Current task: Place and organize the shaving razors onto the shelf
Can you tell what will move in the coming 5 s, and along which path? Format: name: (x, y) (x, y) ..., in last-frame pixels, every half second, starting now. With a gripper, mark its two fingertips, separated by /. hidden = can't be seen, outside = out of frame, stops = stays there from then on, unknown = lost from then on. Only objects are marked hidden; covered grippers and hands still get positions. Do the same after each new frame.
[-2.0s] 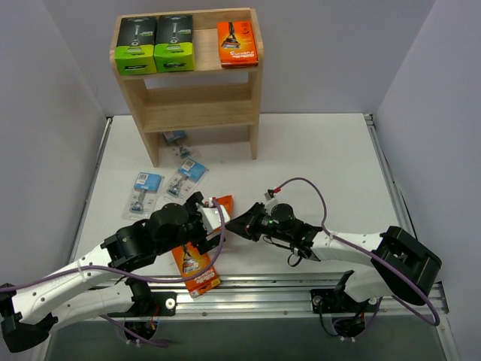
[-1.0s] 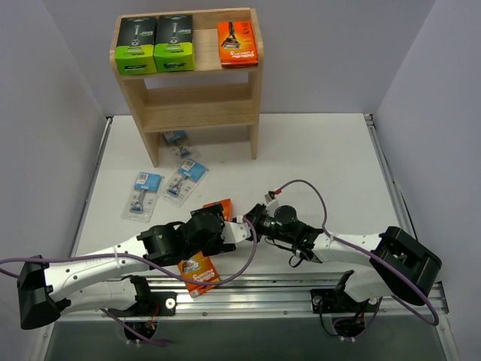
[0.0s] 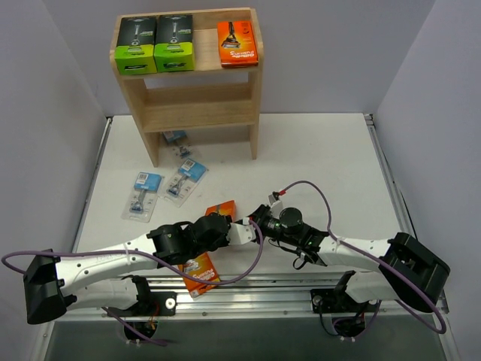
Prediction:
orange razor box: (221, 218) (222, 219) (214, 217) (210, 139) (204, 113) (195, 117) (199, 133) (205, 144) (208, 145) (211, 143) (221, 125)
wooden shelf: (192, 84) (192, 84) (192, 84) (192, 84) (192, 84) (192, 84) (192, 84) (192, 83) (192, 83) (201, 85) (209, 87)
green and black razor box: (136, 46) (136, 46) (136, 46) (136, 46) (136, 46) (136, 46) (136, 46) (137, 45) (138, 45) (146, 48) (155, 51)
green and black razor box: (174, 44) (174, 44) (174, 44) (174, 44) (174, 44) (174, 44) (174, 44) (175, 43) (176, 43) (185, 45) (194, 47)
orange razor box: (238, 44) (238, 44) (238, 44) (238, 44) (238, 44) (238, 44) (238, 44) (238, 43) (238, 43) (247, 44) (255, 45)
left gripper: (229, 216)/(231, 225) (231, 217)/(232, 225) (225, 215)/(226, 223) (199, 148)/(205, 156) (189, 128)/(195, 135) (177, 136)/(183, 144) (181, 151)/(185, 159) (187, 159)/(192, 167) (188, 160)/(193, 169) (190, 158)/(195, 167) (201, 140)/(207, 149)
right gripper: (237, 220)/(238, 225) (238, 221)/(240, 226) (235, 217)/(249, 233) (251, 194)/(262, 206) (259, 152)/(263, 162) (260, 115)/(257, 136) (257, 97)/(252, 124) (255, 94)/(251, 121) (256, 94)/(252, 120) (264, 95)/(260, 120) (276, 102)/(273, 125)

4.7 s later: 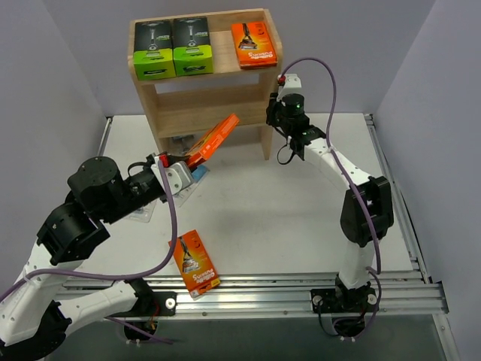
orange razor box: (211, 141) (230, 110) (248, 79) (264, 53) (264, 46) (260, 46) (263, 52) stops
left gripper: (190, 156)/(195, 165) (211, 127)/(216, 136) (232, 99)/(238, 107) (253, 74)/(259, 81) (266, 66)/(271, 73) (264, 65)/(268, 72) (265, 63)/(274, 76) (254, 54)/(274, 80) (233, 48)/(264, 86) (212, 43)/(254, 92) (172, 63)/(228, 106)
right gripper: (271, 96)/(267, 120) (281, 107)/(279, 129) (290, 118)/(291, 137) (297, 130)/(301, 147) (295, 140)/(300, 157) (295, 143)/(300, 160) (297, 143)/(302, 161) (296, 144)/(302, 162) (295, 145)/(300, 162) (293, 146)/(299, 163) (290, 134)/(298, 151)

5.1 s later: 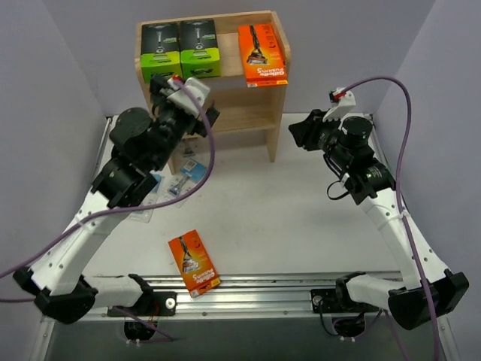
orange razor box: (262, 55) (262, 55) (260, 54) (260, 51) (260, 47) (259, 44) (258, 41) stops
left gripper: (156, 75)/(217, 112) (132, 132)/(189, 154) (119, 164)/(178, 174) (119, 165)/(178, 174) (120, 165)/(179, 174) (123, 167)/(181, 176) (124, 167)/(182, 177) (124, 167)/(183, 177) (124, 168)/(183, 177) (124, 169)/(183, 178) (124, 172)/(183, 179)
right gripper: (289, 127)/(298, 145) (246, 120)/(255, 138) (243, 85)/(247, 101) (246, 81)/(252, 97) (249, 77)/(256, 93) (253, 67)/(260, 83) (255, 62)/(262, 78) (257, 70)/(265, 85) (239, 55)/(247, 79) (231, 54)/(235, 77) (228, 57)/(228, 78)

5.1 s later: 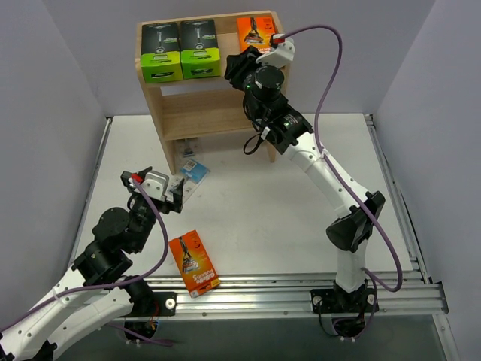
left gripper: (124, 172)/(183, 180) (125, 172)/(184, 180) (125, 172)/(184, 180) (124, 173)/(184, 180) (121, 174)/(182, 180) (114, 179)/(175, 178) (120, 178)/(178, 183) (111, 180)/(170, 180) (103, 184)/(163, 181) (100, 185)/(161, 181) (98, 185)/(160, 181)
right gripper: (228, 57)/(226, 78) (226, 56)/(225, 77) (234, 50)/(231, 71) (229, 49)/(228, 70) (229, 44)/(231, 68) (252, 73)/(260, 100) (211, 201)/(220, 214) (188, 247)/(196, 274) (205, 281)/(209, 294) (201, 281)/(208, 292) (207, 281)/(213, 291)

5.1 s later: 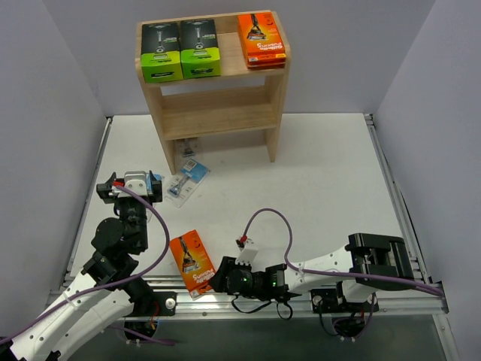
orange razor box: (194, 263) (191, 261) (188, 259) (196, 251) (220, 233) (238, 219) (241, 215) (239, 217) (241, 218) (243, 216) (235, 212)
left gripper: (98, 185)/(160, 181) (99, 184)/(162, 181) (101, 184)/(163, 181) (118, 184)/(173, 191) (161, 186)/(198, 216) (201, 193)/(224, 240) (227, 204)/(244, 251) (234, 202)/(250, 241) (239, 212)/(244, 226) (242, 214)/(244, 223) (234, 211)/(236, 220)
right gripper: (209, 281)/(215, 290) (210, 274)/(215, 281) (211, 268)/(214, 273) (218, 257)/(220, 261) (234, 240)/(237, 245) (246, 225)/(248, 230) (247, 217)/(250, 223) (250, 219)/(252, 225) (254, 220)/(256, 226) (257, 220)/(259, 226) (259, 215)/(264, 229)

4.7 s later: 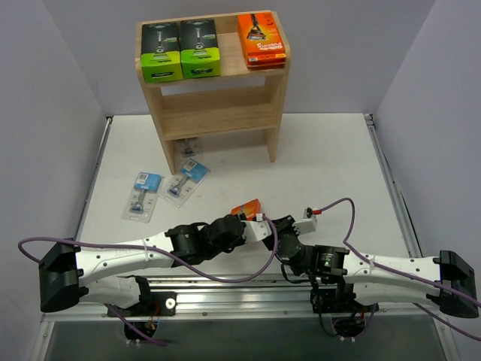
orange razor box: (244, 216) (229, 210) (224, 172) (221, 99) (244, 45) (272, 39) (274, 38) (266, 34) (265, 37) stops
left gripper: (243, 214)/(245, 223) (228, 209)/(231, 217) (211, 179)/(216, 187) (202, 121)/(208, 130) (229, 70)/(235, 79) (261, 61)/(266, 70) (267, 59)/(271, 68) (262, 55)/(267, 64) (260, 51)/(268, 65) (259, 51)/(273, 69) (258, 50)/(281, 75)
right gripper: (258, 220)/(260, 226) (259, 212)/(266, 230) (265, 210)/(271, 228) (267, 202)/(273, 217) (261, 204)/(270, 215) (259, 210)/(269, 217) stops

